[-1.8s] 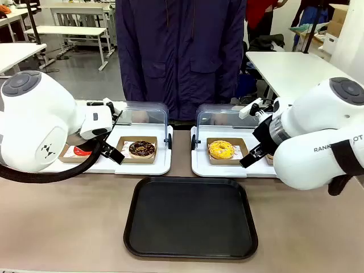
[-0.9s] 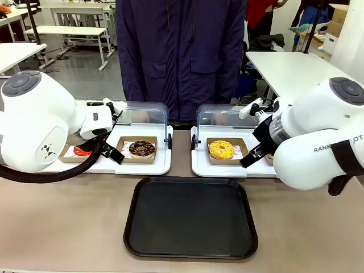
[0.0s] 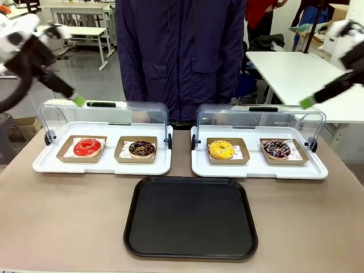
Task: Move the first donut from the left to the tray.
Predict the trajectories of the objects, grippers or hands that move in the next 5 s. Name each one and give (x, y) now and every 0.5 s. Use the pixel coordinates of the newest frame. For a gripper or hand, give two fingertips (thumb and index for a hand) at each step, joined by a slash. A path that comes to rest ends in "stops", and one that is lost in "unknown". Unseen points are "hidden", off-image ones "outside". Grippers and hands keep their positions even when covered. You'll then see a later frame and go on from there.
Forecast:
robot's left gripper: (82, 105)/(72, 98) (33, 107)/(31, 97) (29, 109)/(27, 99) (8, 103)/(8, 94) stops
robot's right gripper: (316, 99)/(301, 107) (355, 104)/(350, 113) (356, 106)/(351, 114) outside outside stops

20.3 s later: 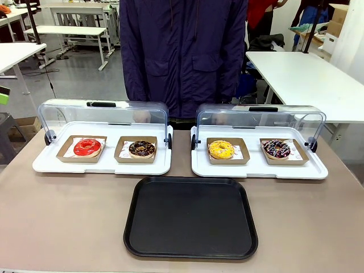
hand on the left: (149, 122)/(144, 127) (149, 122)/(144, 127) (149, 122)/(144, 127) (149, 122)/(143, 127) (149, 122)/(144, 127) (149, 122)/(144, 127) (149, 122)/(144, 127) (150, 122)/(144, 127) (150, 122)/(144, 127) (148, 122)/(143, 127) (122, 109)/(117, 119)

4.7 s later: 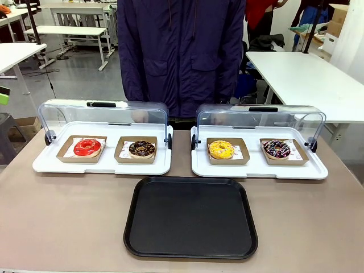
hand on the left: (147, 122)/(142, 127) (105, 100)/(101, 113) (72, 84)/(68, 101) (73, 88)/(68, 104) (73, 87)/(68, 104) (73, 87)/(69, 104) (75, 87)/(69, 104) stops
hand on the right: (213, 124)/(217, 129) (212, 124)/(217, 129) (211, 124)/(215, 129) (206, 122)/(209, 128) (202, 120)/(206, 126) (204, 122)/(207, 127) (212, 125)/(216, 130) stops
robot's left gripper: (7, 102)/(9, 93) (7, 102)/(9, 93) (7, 102)/(9, 93) (7, 102)/(9, 93) (7, 102)/(9, 93) (9, 102)/(11, 92) (28, 119)/(38, 102) (45, 146)/(57, 125) (57, 154)/(66, 134) (56, 158)/(65, 138) (56, 160)/(66, 142)

